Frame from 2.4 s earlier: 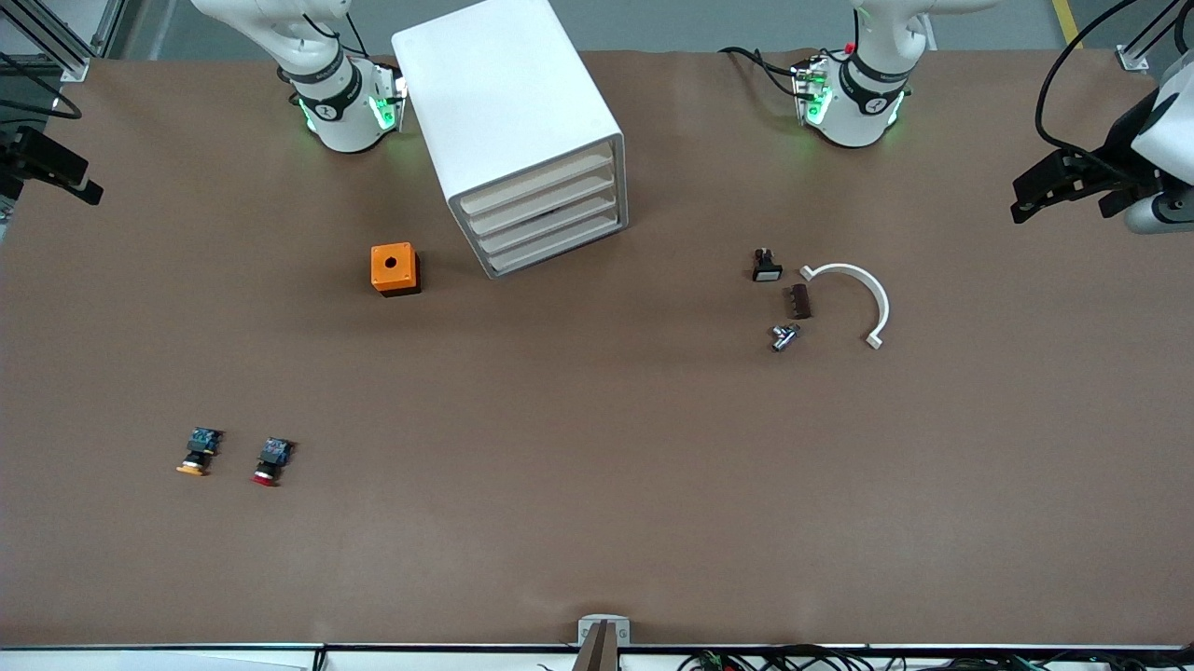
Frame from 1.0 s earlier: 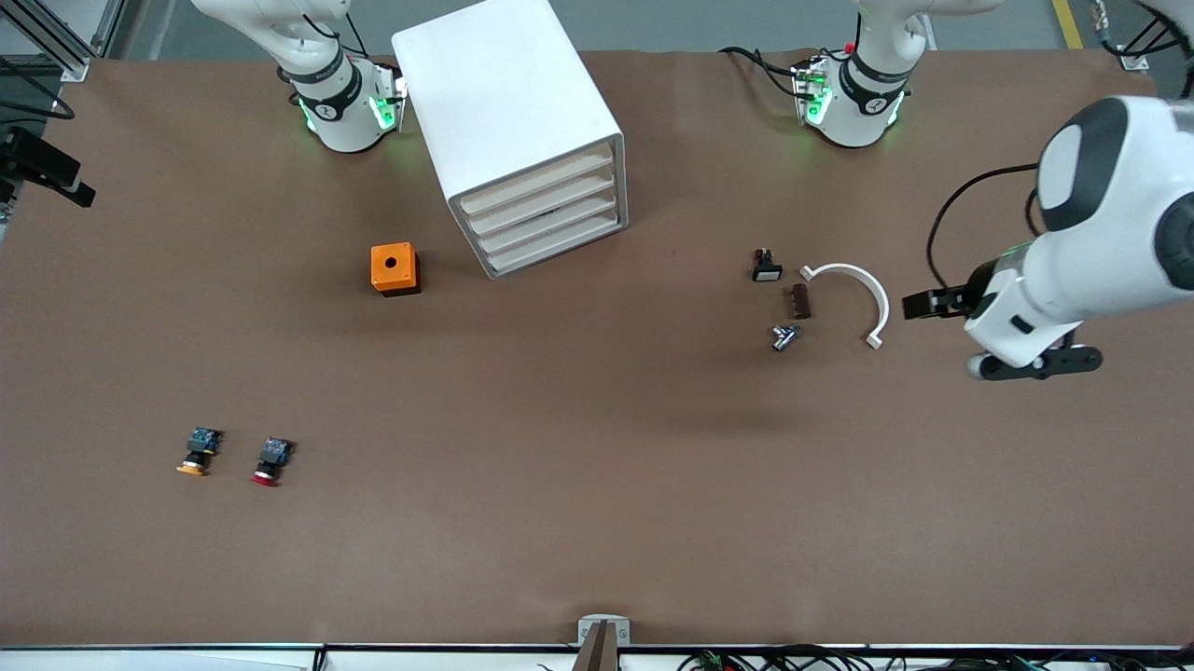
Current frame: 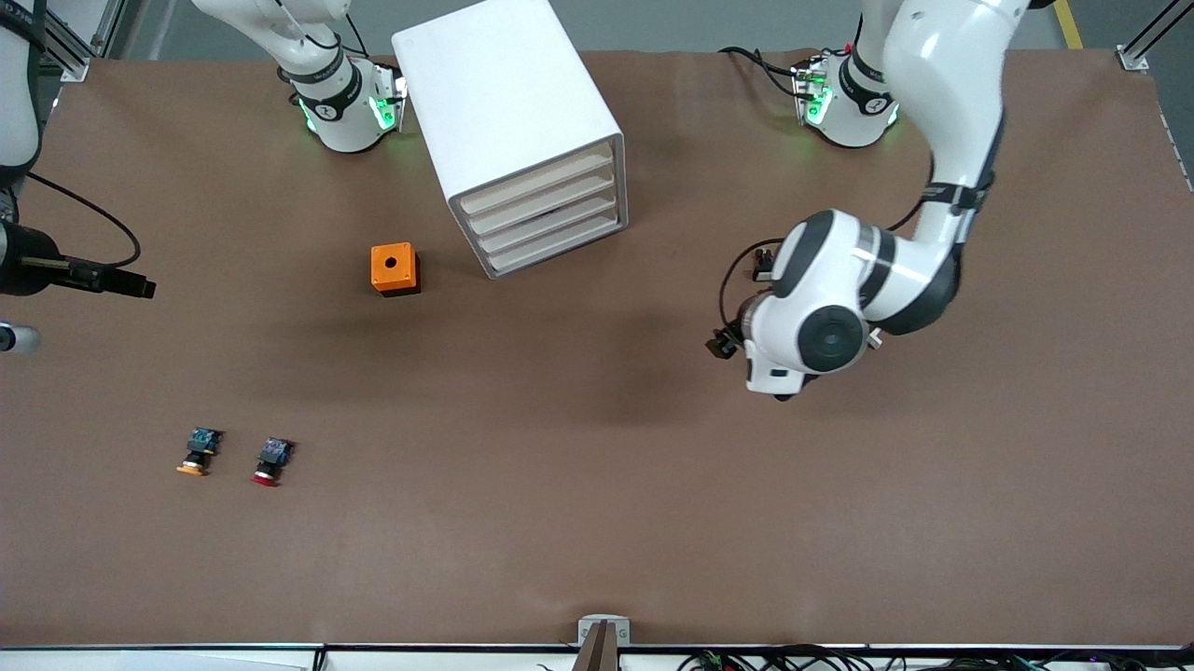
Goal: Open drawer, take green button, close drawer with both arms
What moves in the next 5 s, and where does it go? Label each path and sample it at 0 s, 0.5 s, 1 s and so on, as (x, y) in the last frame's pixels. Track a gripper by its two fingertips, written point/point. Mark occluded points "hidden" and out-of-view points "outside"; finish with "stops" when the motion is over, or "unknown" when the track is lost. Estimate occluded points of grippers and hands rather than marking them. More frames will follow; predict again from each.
white drawer: (530, 192) (530, 192) (530, 192) (530, 192) (530, 192) (530, 193) (554, 235) (558, 245) stops
green button: hidden hidden hidden hidden hidden (546, 219) (569, 265) (569, 278) stops
robot's left gripper: (715, 332)/(755, 296) (646, 301)/(663, 256) (602, 269)/(601, 228) (579, 238)/(573, 210) (576, 223)/(571, 202) (575, 222)/(574, 216) (604, 276)/(604, 270) (620, 306)/(619, 273) (681, 366)/(678, 319) (754, 402)/(751, 351) (770, 402)/(770, 348)
robot's right gripper: (88, 278)/(152, 291) (188, 288)/(239, 317) (272, 267)/(316, 305) (365, 253)/(401, 297) (418, 242)/(452, 287) (465, 228)/(499, 273) (507, 232)/(540, 276) (551, 250)/(582, 291) (563, 249)/(594, 288) (558, 257)/(588, 294) (560, 261)/(585, 292)

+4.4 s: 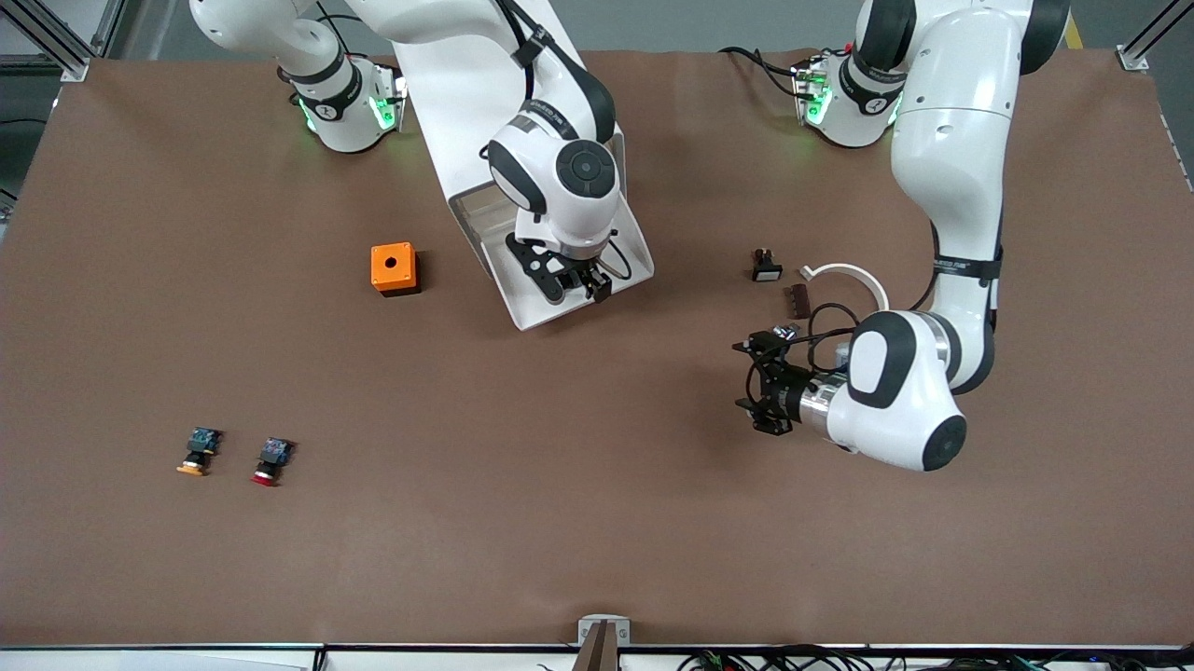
white drawer: (558, 246) (558, 246) (558, 246) (558, 246) (558, 246) (558, 246) (558, 246) (550, 230) (537, 206) (530, 192) (530, 192)
green button: (573, 278) (573, 278) (574, 275) (527, 312) (466, 360) (409, 398) (356, 425) (331, 451) (335, 466) stops
robot's left gripper: (740, 399)/(737, 348) (768, 401)/(768, 348) (777, 404)/(776, 348) (767, 411)/(772, 354) (707, 404)/(727, 353) (652, 385)/(689, 347) (599, 343)/(641, 321) (568, 306)/(613, 289) (541, 268)/(585, 250) (533, 259)/(576, 239) (628, 362)/(674, 330)
robot's right gripper: (559, 255)/(589, 292) (559, 260)/(586, 293) (569, 267)/(584, 285) (572, 278)/(586, 296) (482, 340)/(504, 352) (389, 389)/(414, 393) (333, 422)/(356, 425) (318, 442)/(342, 445) (323, 462)/(346, 465) (302, 465)/(350, 470) (231, 431)/(290, 440)

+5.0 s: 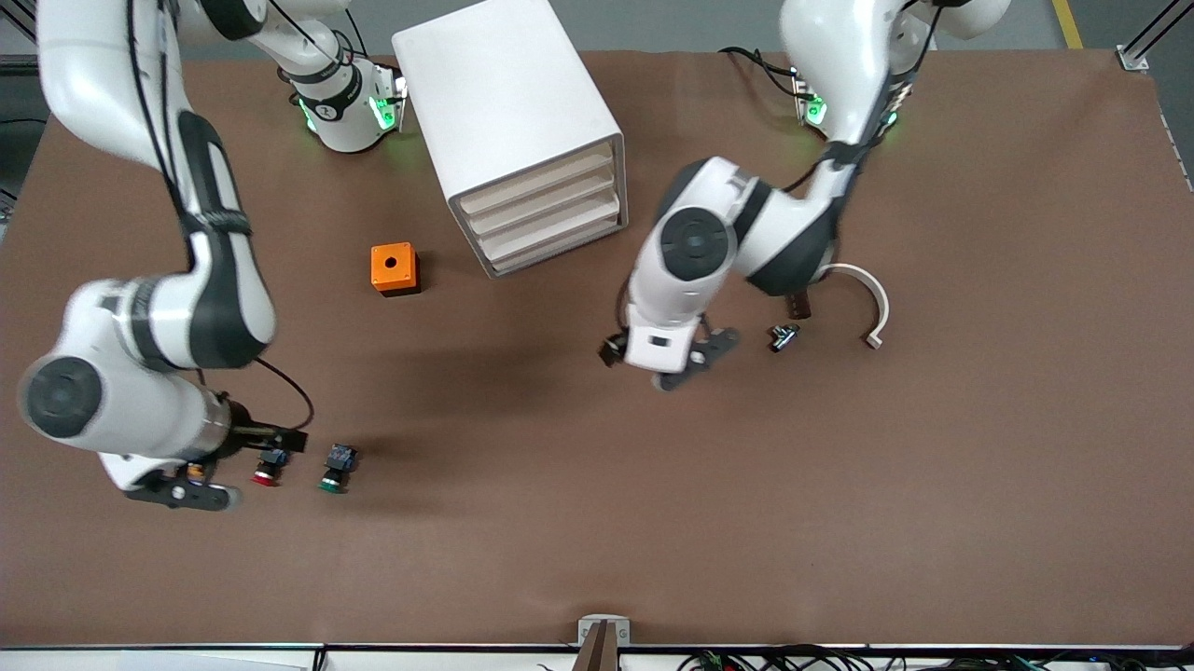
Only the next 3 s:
robot's left gripper: (616, 355)/(661, 324) (789, 378)/(842, 342) (940, 322)/(1004, 291) (981, 246)/(1052, 226) (1002, 214)/(1078, 202) (1012, 213)/(1089, 203) (1017, 217)/(1096, 206)
robot's right gripper: (241, 437)/(299, 445) (108, 347)/(175, 357) (70, 320)/(141, 331) (43, 261)/(119, 270) (37, 222)/(114, 227) (35, 211)/(110, 217) (21, 207)/(97, 211)

